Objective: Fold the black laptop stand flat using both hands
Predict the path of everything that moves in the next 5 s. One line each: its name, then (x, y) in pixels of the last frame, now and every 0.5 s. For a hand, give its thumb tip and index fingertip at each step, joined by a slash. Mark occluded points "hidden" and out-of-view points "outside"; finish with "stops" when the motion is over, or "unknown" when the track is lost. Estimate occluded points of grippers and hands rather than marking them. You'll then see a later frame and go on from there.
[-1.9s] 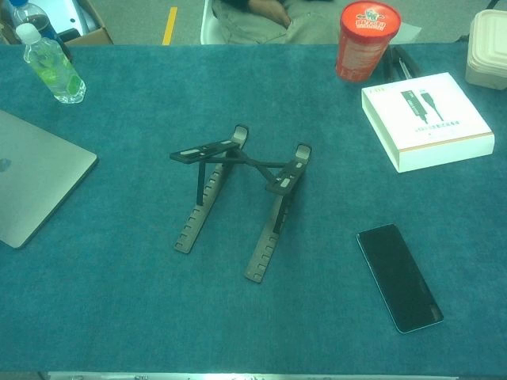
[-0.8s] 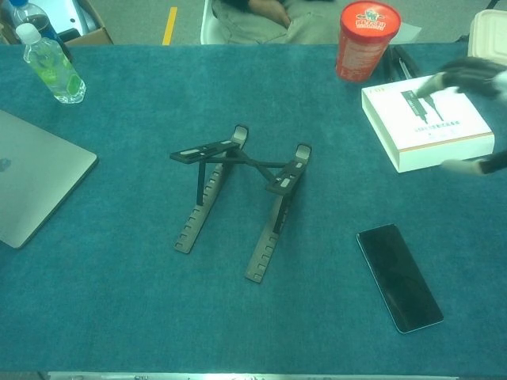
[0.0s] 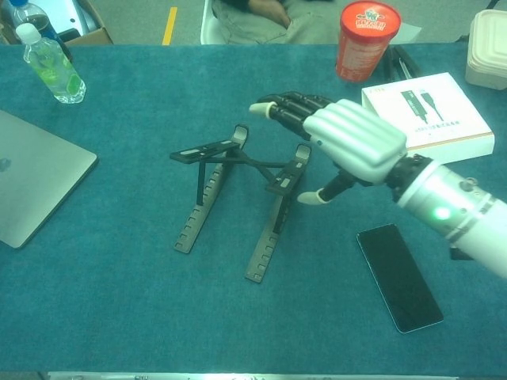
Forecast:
black folding laptop stand: (241, 192) (240, 186) (246, 167) (252, 157) (253, 157) (253, 157) (253, 157) (254, 152) (255, 148) stops
left robot hand: outside outside (0, 135)/(30, 95) (63, 168)/(100, 137) (110, 184)/(148, 160) (149, 195)/(188, 174) (156, 196)/(194, 175) (163, 198)/(200, 177) (169, 196)/(206, 175) (171, 184)/(203, 168) (182, 179)/(203, 170)
right robot hand: (299, 199)/(250, 109) (286, 171)/(242, 94) (296, 130)/(256, 43) (321, 105)/(290, 17) (332, 96)/(304, 5) (341, 99)/(314, 5) (321, 111)/(289, 9) (308, 105)/(279, 5) (307, 97)/(282, 0) (312, 95)/(289, 0) (313, 94)/(290, 0)

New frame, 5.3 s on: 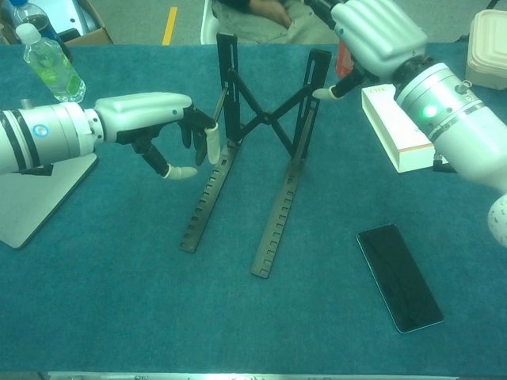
left robot hand: (196, 171)/(214, 163) (219, 166)/(236, 159) (234, 170)/(250, 163) (247, 176)/(262, 169) (234, 181)/(247, 175) (218, 181)/(231, 175) (229, 176)/(243, 170) (242, 167)/(256, 161) (243, 161)/(260, 154) (233, 159)/(252, 150) (227, 160)/(247, 149)
right robot hand: (313, 93)/(290, 0) (314, 93)/(291, 0) (321, 92)/(300, 0) (325, 89)/(304, 0) (323, 93)/(302, 0) (323, 94)/(302, 0) (324, 93)/(304, 0) (324, 91)/(305, 0) (321, 93)/(301, 0) (319, 107)/(298, 9) (318, 121)/(299, 25)

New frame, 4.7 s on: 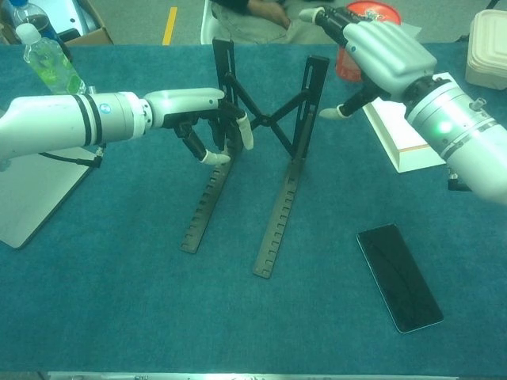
left robot hand: (230, 159)/(249, 149) (226, 160)/(246, 149) (223, 160)/(243, 149) (221, 160)/(241, 150) (213, 157)/(233, 147) (194, 146)/(213, 136) (174, 129)/(194, 119) (170, 126)/(189, 114) (168, 124)/(187, 113) (162, 119)/(181, 107) (156, 115)/(176, 102)
right robot hand: (319, 114)/(299, 15) (318, 126)/(299, 32) (312, 127)/(297, 24) (313, 131)/(298, 14) (320, 150)/(295, 23) (318, 176)/(283, 64) (305, 202)/(269, 109) (308, 202)/(276, 121) (309, 199)/(279, 122) (270, 209)/(238, 132) (238, 195)/(215, 123)

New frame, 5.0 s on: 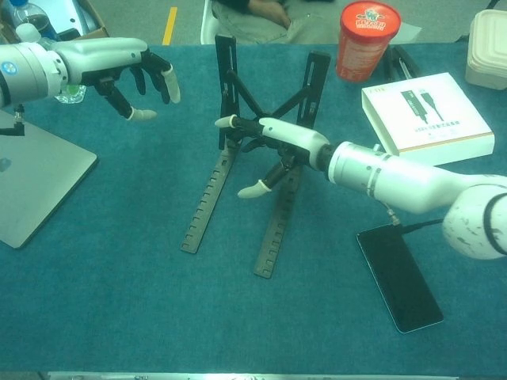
black folding laptop stand: (257, 147) (257, 147) (257, 147) (257, 146) (257, 146) (257, 146) (257, 146) (257, 146) (254, 151) (246, 189) (244, 198)
left robot hand: (156, 115)/(176, 102) (152, 115)/(172, 103) (149, 114)/(169, 103) (149, 116)/(170, 103) (141, 114)/(162, 101) (129, 105)/(149, 90) (123, 102)/(144, 85) (124, 104)/(144, 87) (116, 103)/(137, 85) (110, 101)/(132, 82) (114, 113)/(138, 93)
right robot hand: (238, 195)/(215, 123) (225, 193)/(206, 123) (219, 187)/(203, 119) (219, 179)/(202, 107) (224, 168)/(195, 74) (269, 132)/(235, 18) (333, 98)/(313, 3) (354, 104)/(335, 2) (321, 148)/(295, 49) (303, 208)/(259, 108) (310, 205)/(260, 111)

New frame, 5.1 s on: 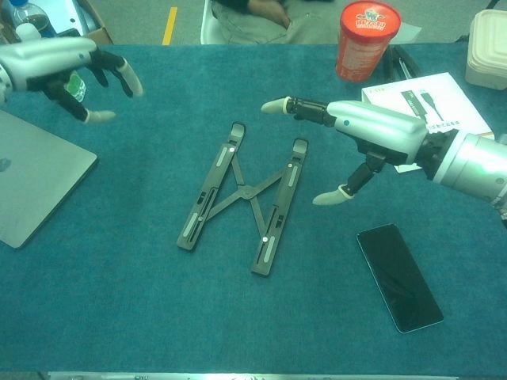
black folding laptop stand: (244, 198) (244, 198) (244, 198) (244, 198) (244, 198) (244, 198) (243, 198) (240, 197) (235, 194) (229, 191) (227, 188)
left robot hand: (115, 116)/(140, 96) (153, 150)/(197, 100) (172, 169)/(216, 124) (173, 174)/(213, 129) (178, 182)/(215, 135) (182, 188)/(217, 142) (184, 192)/(218, 145) (187, 196)/(221, 150) (186, 198)/(222, 151) (187, 197)/(222, 150) (173, 180)/(205, 129)
right robot hand: (313, 201)/(261, 108) (324, 178)/(270, 93) (334, 193)/(282, 120) (322, 200)/(270, 135) (310, 202)/(260, 141) (301, 201)/(252, 141) (294, 200)/(245, 141) (290, 200)/(239, 140) (281, 196)/(231, 137) (270, 190)/(219, 132) (267, 183)/(213, 124)

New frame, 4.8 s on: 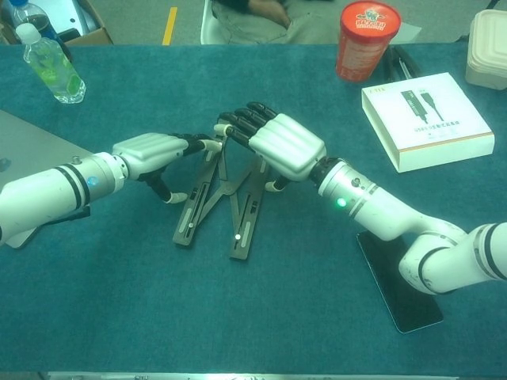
left robot hand: (187, 196)/(221, 148) (151, 157)/(180, 99) (110, 122)/(133, 54) (82, 124)/(101, 54) (69, 129)/(86, 59) (65, 129)/(81, 59) (63, 126)/(78, 56) (64, 127)/(79, 57) (66, 128)/(82, 59) (68, 131)/(85, 61) (63, 130)/(79, 61)
right robot hand: (265, 186)/(215, 128) (269, 178)/(211, 118) (273, 176)/(206, 120) (270, 195)/(199, 154) (263, 209)/(190, 177) (256, 212)/(182, 182) (249, 211)/(177, 178) (244, 208)/(172, 172) (242, 207)/(171, 169) (242, 205)/(170, 168) (246, 209)/(177, 174)

